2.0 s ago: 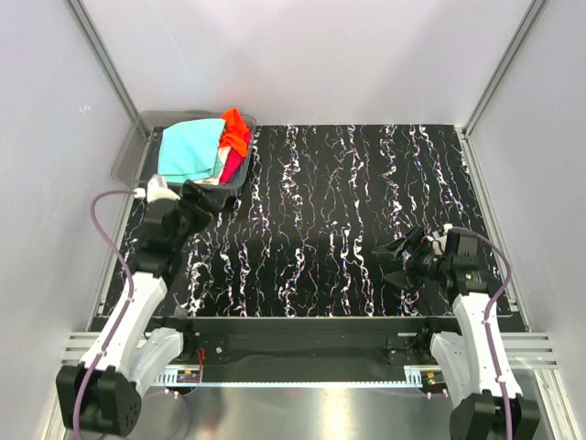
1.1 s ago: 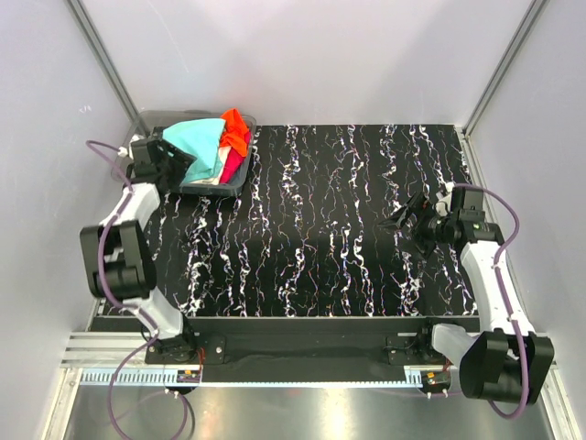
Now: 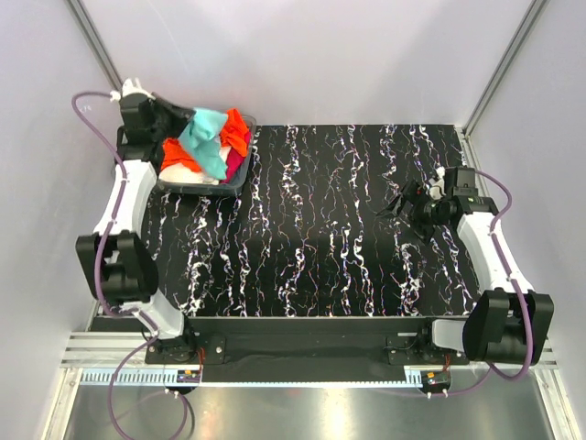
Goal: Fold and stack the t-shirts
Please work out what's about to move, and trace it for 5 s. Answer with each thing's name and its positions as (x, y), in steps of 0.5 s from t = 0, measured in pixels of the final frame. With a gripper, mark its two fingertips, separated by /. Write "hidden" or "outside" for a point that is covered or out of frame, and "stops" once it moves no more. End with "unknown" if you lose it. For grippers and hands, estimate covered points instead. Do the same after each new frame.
turquoise t-shirt: (204, 140) (268, 179) (317, 286) (317, 285) (317, 279) (318, 259) (320, 261) (339, 253) stops
robot's left gripper: (194, 111)/(194, 111) (263, 145)/(263, 145) (258, 239)/(277, 237) (264, 283)/(285, 283) (284, 276)/(284, 276) (244, 241)/(244, 241) (237, 232)/(249, 235) (228, 242)/(251, 247) (260, 289)/(278, 285) (272, 286)/(288, 282) (253, 257)/(255, 257)
robot's right gripper: (378, 216)/(397, 235) (371, 219)/(392, 235) (353, 265)/(375, 277) (325, 291)/(348, 294) (348, 283)/(348, 283) (387, 249)/(387, 249) (385, 227)/(385, 227) (380, 220)/(405, 226) (374, 267)/(396, 278) (370, 267)/(391, 279) (370, 268)/(391, 279)

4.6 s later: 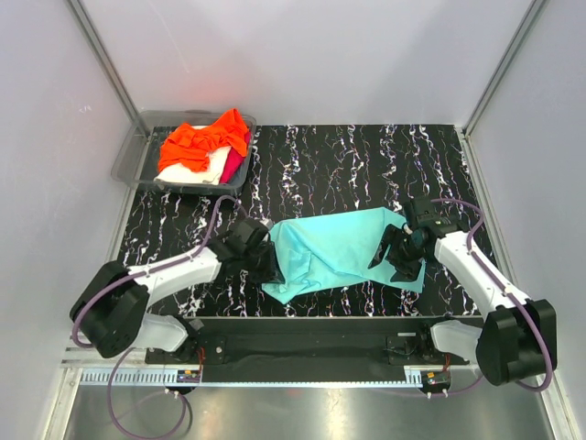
robot's left gripper: (282, 280)/(284, 280) (229, 262)/(249, 256) (233, 277)/(255, 268) (237, 280)/(255, 273) (240, 279)/(256, 275) (237, 274)/(257, 269) (247, 276)/(261, 273) (250, 276)/(268, 271) (248, 280)/(265, 276) (259, 281)/(259, 281) (268, 251)/(268, 251)
robot's right gripper: (370, 267)/(390, 279) (369, 264)/(389, 275) (365, 262)/(385, 273) (361, 259)/(379, 270) (363, 256)/(379, 266) (365, 250)/(381, 260) (364, 242)/(380, 252) (364, 236)/(380, 246) (366, 244)/(382, 255) (404, 242)/(412, 252) (416, 264)/(423, 275)

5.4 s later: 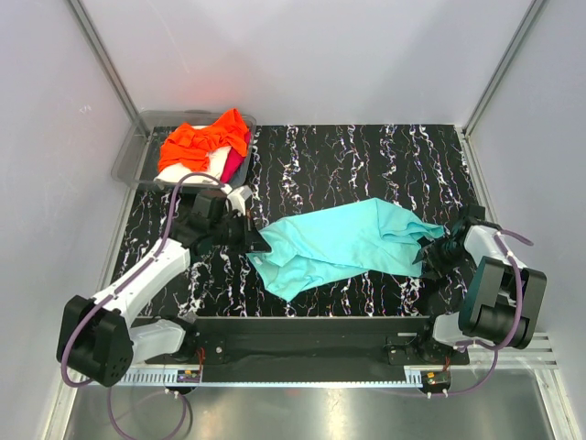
turquoise t-shirt: (337, 245) (337, 244) (335, 239) (338, 217) (359, 199) (375, 232) (367, 239) (364, 225) (362, 215) stops
robot's left gripper: (270, 248)/(270, 248) (272, 245)/(272, 245) (274, 232)/(274, 232) (281, 164)/(281, 164) (230, 176)/(230, 176) (244, 150)/(244, 150) (303, 148)/(303, 148) (304, 150)/(304, 150) (301, 168)/(301, 168) (298, 191)/(298, 191) (300, 194)/(300, 194)
robot's right gripper: (415, 264)/(421, 275) (412, 272)/(418, 283) (416, 263)/(416, 263) (459, 157)/(459, 157) (524, 144)/(524, 144) (552, 145)/(552, 145) (472, 147)/(472, 147) (447, 170)/(447, 170) (448, 169)/(448, 169) (451, 170)/(451, 170) (447, 178)/(447, 178)

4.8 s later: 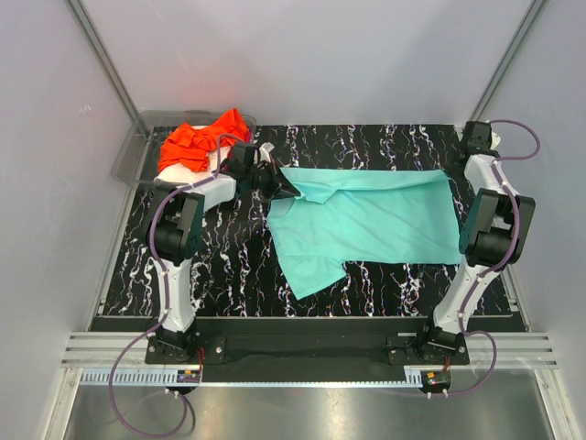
robot's left gripper: (299, 193)/(299, 193) (304, 173)/(304, 173) (288, 151)/(301, 147) (285, 206)/(300, 207) (278, 279)/(291, 277) (290, 295)/(301, 292) (297, 295)/(304, 292) (294, 288)/(294, 288) (298, 274)/(298, 274) (304, 267)/(304, 267) (301, 254)/(301, 254)
robot's right gripper: (449, 175)/(449, 175) (446, 164)/(446, 164) (434, 136)/(443, 146) (438, 177)/(453, 192) (428, 220)/(443, 236) (428, 226)/(445, 243) (430, 230)/(448, 247) (438, 239)/(452, 255) (452, 264)/(461, 284) (451, 259)/(459, 278) (454, 243)/(462, 261)

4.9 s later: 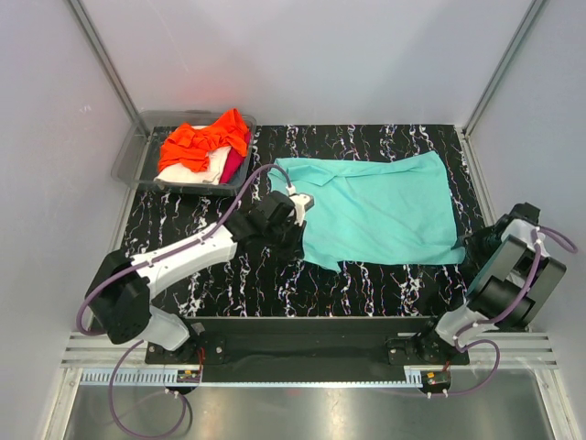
turquoise t-shirt: (366, 211) (366, 211) (366, 211) (366, 211) (366, 211) (367, 210) (367, 208) (368, 202) (378, 185) (369, 200) (354, 227)
robot's left gripper: (303, 256)/(303, 256) (295, 247)/(295, 247) (297, 248)/(297, 248) (298, 247)/(298, 247) (297, 247)/(297, 247) (295, 243)/(295, 243) (294, 241)/(294, 241) (290, 235)/(290, 235) (289, 176)/(289, 176) (227, 134)/(227, 134) (208, 124)/(208, 124)
robot's right gripper: (454, 249)/(461, 266) (456, 229)/(466, 250) (456, 259)/(461, 269) (451, 259)/(458, 273) (449, 257)/(456, 271) (450, 256)/(455, 268) (451, 254)/(454, 261) (457, 253)/(457, 253) (492, 182)/(492, 182) (535, 134)/(535, 134) (541, 131)/(541, 131)

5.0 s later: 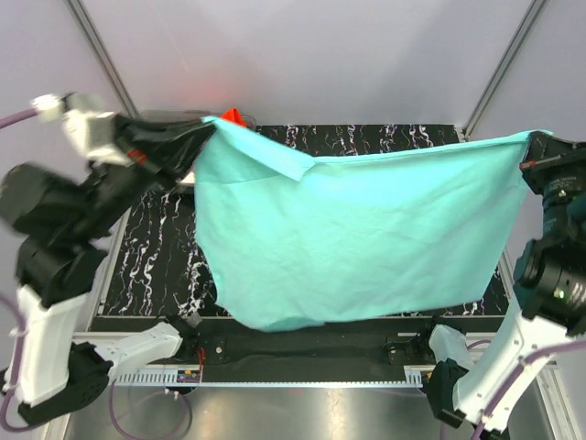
turquoise t-shirt: (355, 229) (370, 246) (372, 243) (372, 246) (372, 252) stops
robot's left gripper: (217, 119)/(217, 119) (296, 135)/(296, 135) (306, 155)/(306, 155) (302, 171)/(302, 171) (304, 190)/(304, 190) (302, 211)/(302, 211) (301, 215)/(301, 215) (299, 220)/(299, 220) (297, 223)/(297, 223) (297, 228)/(297, 228) (295, 231)/(297, 231)
robot's right gripper: (538, 132)/(538, 132) (484, 168)/(484, 168) (459, 182)/(459, 182) (460, 176)/(460, 176) (461, 182)/(461, 182) (459, 195)/(459, 195) (457, 204)/(457, 204) (459, 208)/(459, 208) (458, 217)/(458, 217) (460, 220)/(460, 220) (460, 222)/(462, 224)

